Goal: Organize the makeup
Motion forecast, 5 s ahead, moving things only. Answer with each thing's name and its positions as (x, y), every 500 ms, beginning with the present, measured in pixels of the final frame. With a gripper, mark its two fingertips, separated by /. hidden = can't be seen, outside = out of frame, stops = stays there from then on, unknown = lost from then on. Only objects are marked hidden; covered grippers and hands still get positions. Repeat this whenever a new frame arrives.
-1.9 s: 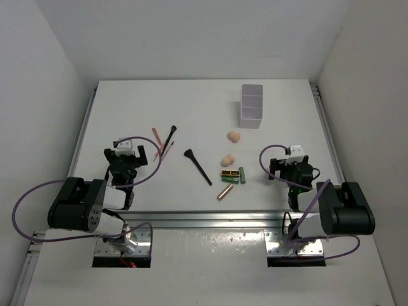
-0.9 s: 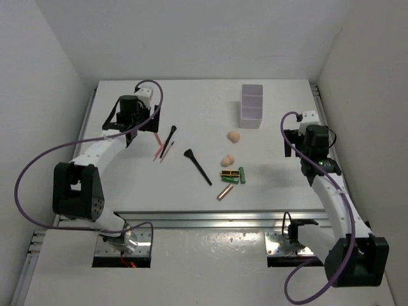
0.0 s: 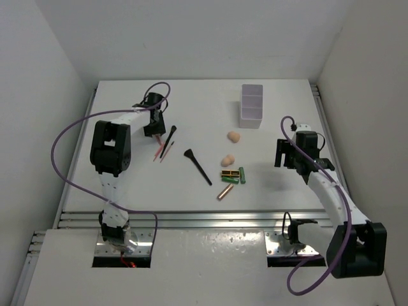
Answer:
peach makeup brush: (157, 137) (157, 135) (158, 109) (232, 70) (253, 90) (253, 97) (251, 106) stops
large black powder brush: (198, 166) (198, 166) (198, 166) (198, 166) (198, 166) (198, 166) (198, 166) (198, 166) (198, 166) (198, 166) (207, 150)
robot's left gripper: (152, 136)/(160, 135) (157, 133)/(157, 133) (161, 106)/(161, 106) (235, 67)/(235, 68) (255, 89)/(255, 90) (254, 96)/(255, 97) (244, 94)/(257, 103) (196, 51)/(214, 61) (120, 110)/(136, 109) (114, 122)/(129, 121) (115, 122)/(130, 120)
robot's right gripper: (277, 159)/(297, 160) (280, 161)/(300, 162) (274, 164)/(293, 164) (269, 158)/(285, 157) (272, 154)/(288, 153) (276, 159)/(292, 158) (277, 156)/(297, 155) (239, 150)/(255, 142) (190, 169)/(201, 159) (195, 163)/(197, 161) (196, 146)/(197, 145)

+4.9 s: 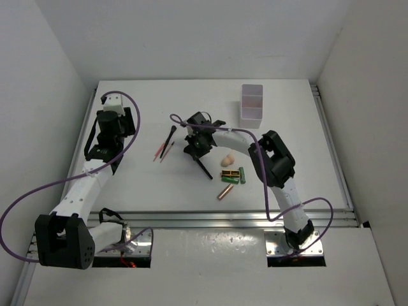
large black powder brush: (198, 162) (242, 103) (261, 80) (259, 94) (258, 100) stops
slim black makeup brush: (168, 141) (168, 141) (168, 141) (168, 141) (168, 141) (168, 141) (168, 141) (168, 141) (168, 141) (169, 140) (175, 122)
robot's left gripper: (114, 122)/(129, 120) (125, 122)/(138, 123) (137, 119)/(149, 122) (137, 118)/(149, 121) (143, 124)/(157, 129) (170, 124)/(181, 131) (172, 130)/(182, 136) (169, 129)/(178, 132) (171, 133)/(176, 135) (175, 132)/(176, 132) (180, 115)/(181, 115)
robot's right gripper: (196, 157)/(197, 157) (232, 76)/(233, 76) (262, 79)/(263, 80) (263, 92)/(265, 92) (255, 100)/(269, 102) (258, 105)/(275, 105) (255, 122)/(271, 120) (255, 126)/(271, 123) (256, 126)/(271, 123) (257, 126)/(273, 123) (259, 128)/(275, 125)

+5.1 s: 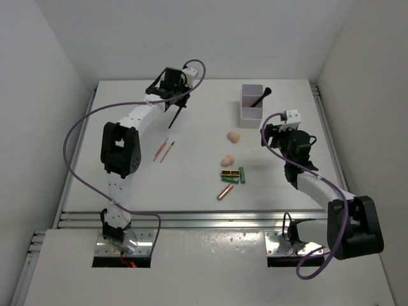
slim black makeup brush: (178, 112) (230, 84) (245, 90) (248, 104) (254, 106) stops
robot's left gripper: (186, 101)/(187, 102) (235, 72)/(236, 73) (251, 84)/(252, 85) (244, 89)/(257, 98) (226, 54)/(241, 67) (164, 125)/(167, 127) (174, 147)/(177, 149) (171, 148)/(175, 150) (170, 144)/(174, 146) (169, 147)/(173, 149) (169, 147)/(172, 149)
robot's right gripper: (262, 129)/(278, 127) (278, 139)/(293, 141) (284, 142)/(299, 143) (284, 144)/(303, 146) (272, 145)/(290, 144) (245, 143)/(260, 138) (248, 144)/(264, 138) (252, 143)/(268, 137) stops

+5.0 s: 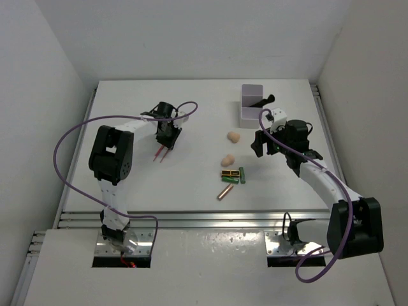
thin rose-gold brush with black tip: (167, 152) (166, 152) (182, 135) (229, 74) hidden hidden hidden hidden hidden hidden hidden
robot's left gripper: (169, 147)/(172, 149) (172, 149)/(172, 149) (185, 134)/(185, 134) (230, 76)/(230, 76) (259, 97)/(259, 97) (246, 101)/(255, 109) (231, 56)/(243, 69) (158, 130)/(164, 133) (152, 143)/(157, 146) (154, 146)/(159, 148) (156, 148)/(160, 150)
robot's right gripper: (252, 145)/(268, 138) (254, 147)/(270, 139) (257, 149)/(274, 142) (274, 148)/(292, 147) (280, 151)/(299, 152) (281, 150)/(300, 151) (275, 150)/(293, 150) (248, 155)/(264, 150) (241, 153)/(256, 147) (241, 159)/(258, 154) (244, 160)/(261, 155)

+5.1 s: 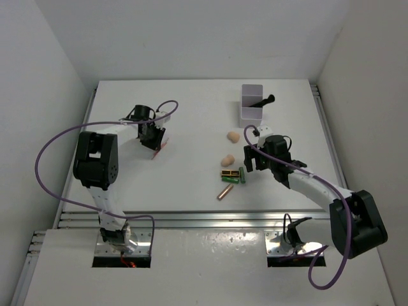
thin pink brush with silver tip: (161, 147) (158, 144) (157, 145) (157, 145) (157, 145) (157, 145) (157, 145) (157, 145) (158, 144) (186, 120) (227, 87)
robot's left gripper: (156, 147)/(160, 149) (156, 143)/(159, 144) (154, 143)/(160, 148) (156, 144)/(162, 149) (156, 138)/(161, 142) (155, 140)/(160, 144) (155, 142)/(159, 146) (158, 142)/(161, 146) (161, 144)/(161, 144) (163, 120)/(163, 120) (218, 78)/(218, 78)
robot's right gripper: (245, 162)/(262, 156) (246, 163)/(263, 157) (247, 166)/(264, 160) (248, 167)/(265, 160) (248, 167)/(265, 161) (248, 167)/(265, 161) (249, 167)/(266, 161) (249, 168)/(266, 162) (251, 168)/(268, 162) (252, 168)/(270, 162) (268, 166)/(287, 166)

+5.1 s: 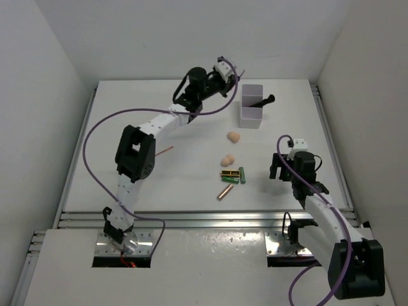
thin pink brush with silver tip: (238, 78) (250, 98) (250, 104) (251, 108) stops
thin coral-pink makeup brush: (163, 152) (163, 152) (163, 152) (163, 152) (163, 152) (163, 152) (163, 150) (166, 144) (202, 106) (241, 85) (249, 96)
robot's left gripper: (239, 78)/(239, 78) (254, 95)/(254, 95) (247, 96)/(256, 105) (214, 65)/(228, 82) (161, 138)/(168, 151) (157, 148)/(164, 159) (163, 151)/(163, 151) (167, 145)/(167, 145) (189, 95)/(189, 95) (251, 88)/(251, 88) (252, 97)/(252, 97)
robot's right gripper: (270, 167)/(290, 168) (275, 169)/(296, 166) (276, 174)/(297, 170) (266, 172)/(285, 168) (244, 147)/(260, 141) (238, 148)/(253, 143) (239, 151)/(254, 147) (242, 154)/(258, 150) (256, 154)/(273, 153) (270, 161)/(289, 160) (275, 174)/(296, 169)

